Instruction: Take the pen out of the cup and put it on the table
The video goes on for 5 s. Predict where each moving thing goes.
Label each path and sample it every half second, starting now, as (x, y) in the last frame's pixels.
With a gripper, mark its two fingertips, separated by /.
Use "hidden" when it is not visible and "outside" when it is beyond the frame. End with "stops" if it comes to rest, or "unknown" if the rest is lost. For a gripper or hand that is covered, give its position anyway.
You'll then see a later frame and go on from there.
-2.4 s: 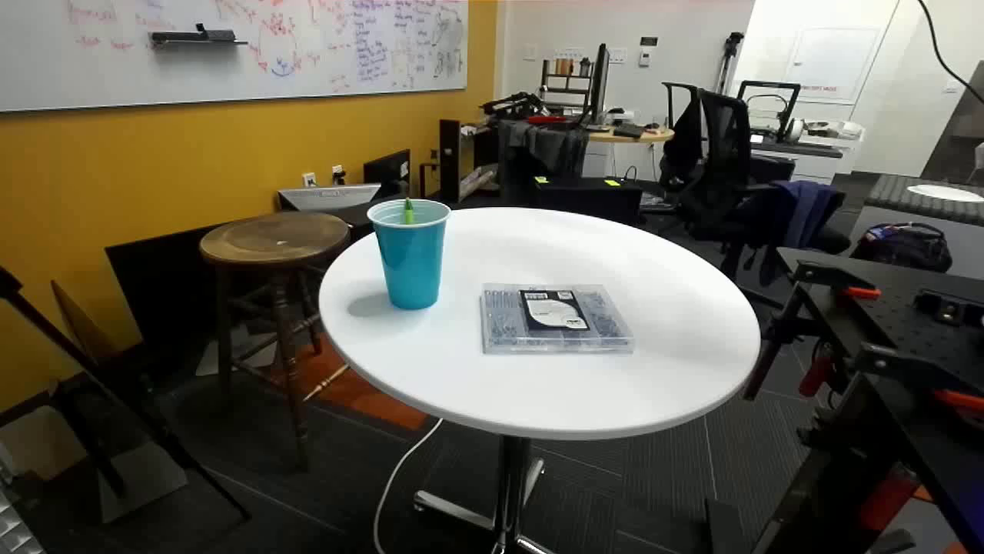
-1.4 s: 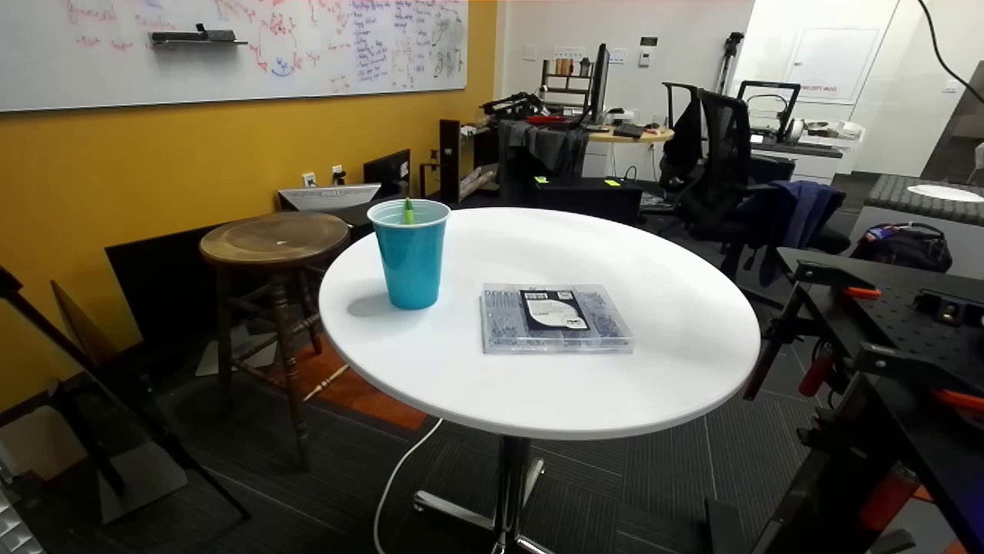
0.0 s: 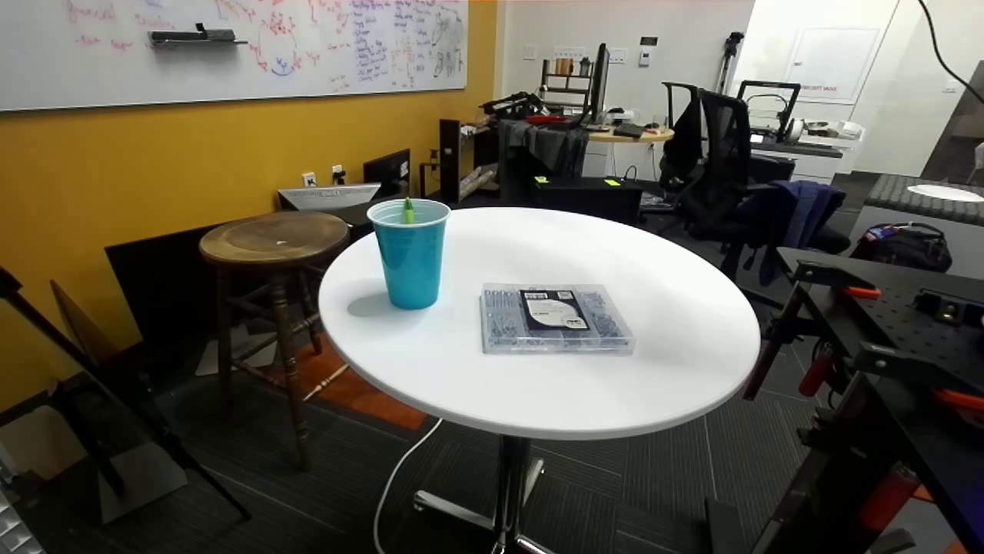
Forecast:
gripper: outside outside (535, 8)/(535, 0) (514, 27)/(522, 36) (500, 27)/(524, 48) (478, 37)/(524, 63) (451, 69)/(514, 93) (432, 85)/(507, 102) (428, 89)/(504, 106) (411, 82)/(486, 103) (384, 104)/(460, 129)

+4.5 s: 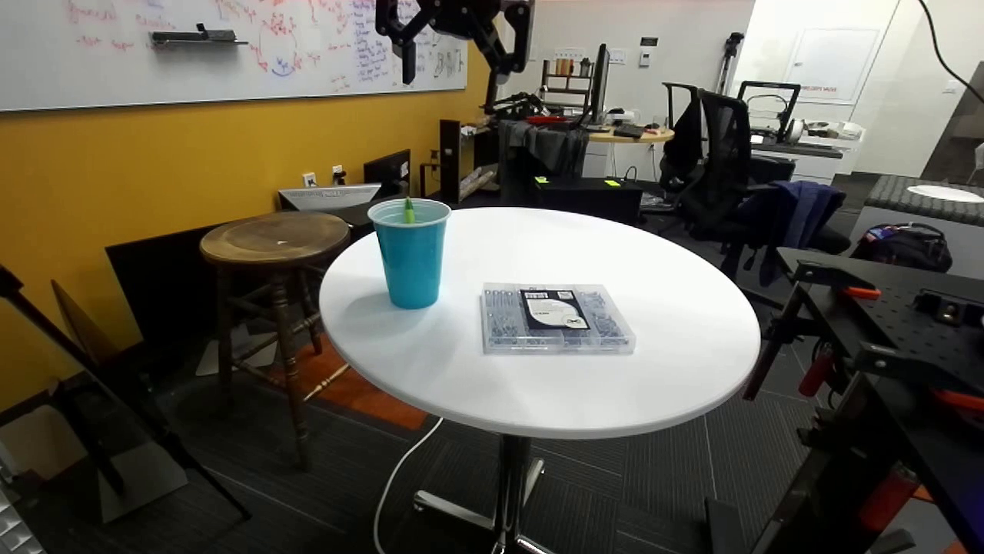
gripper: (408, 82)/(483, 103) (383, 106)/(459, 131) (383, 138)/(452, 157) (397, 170)/(460, 185) (411, 199)/(452, 207) (402, 192)/(441, 200) (394, 195)/(432, 204) (391, 212)/(427, 220) (391, 223)/(428, 229) (391, 224)/(427, 228) (385, 221)/(420, 224)

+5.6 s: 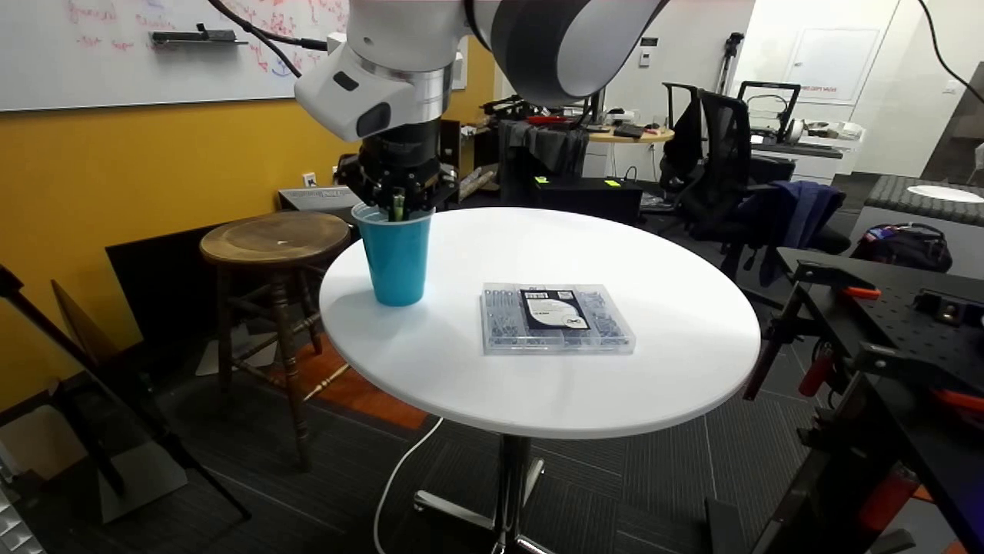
green pen: (398, 237) (394, 212) (390, 188) (400, 149) (427, 117) (473, 118) (501, 138) (508, 154) (511, 172) (508, 189) (507, 229)
gripper: (392, 227)/(401, 227) (390, 215)/(399, 216) (387, 178)/(396, 180) (392, 126)/(401, 129) (435, 79)/(443, 83) (492, 92)/(498, 97) (520, 122)/(524, 128) (525, 142)/(527, 148) (528, 166)/(529, 173) (522, 177)/(523, 184) (516, 165)/(520, 198)

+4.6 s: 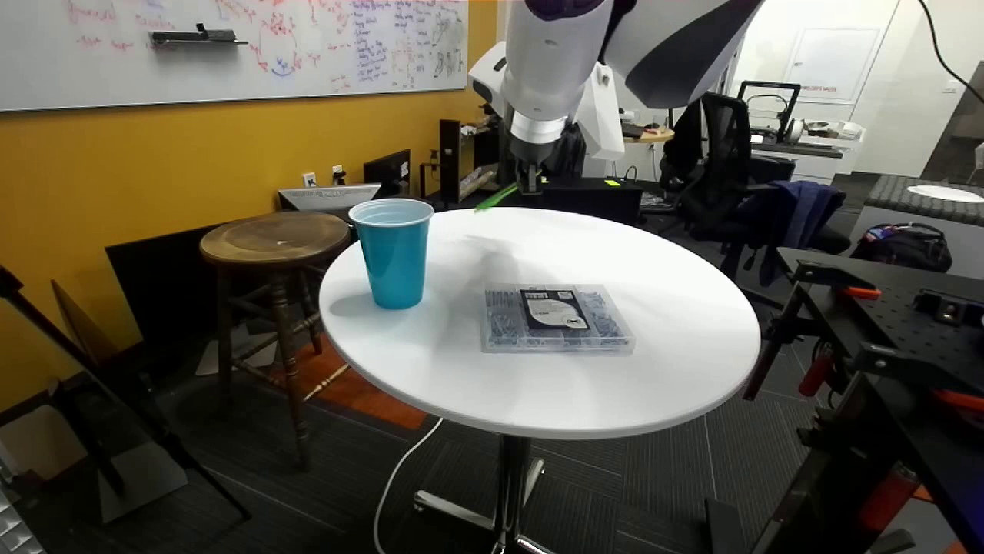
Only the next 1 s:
green pen: (507, 192) (507, 236) (507, 239)
gripper: (521, 177)/(522, 186) (515, 161)/(519, 199) (505, 148)/(510, 198)

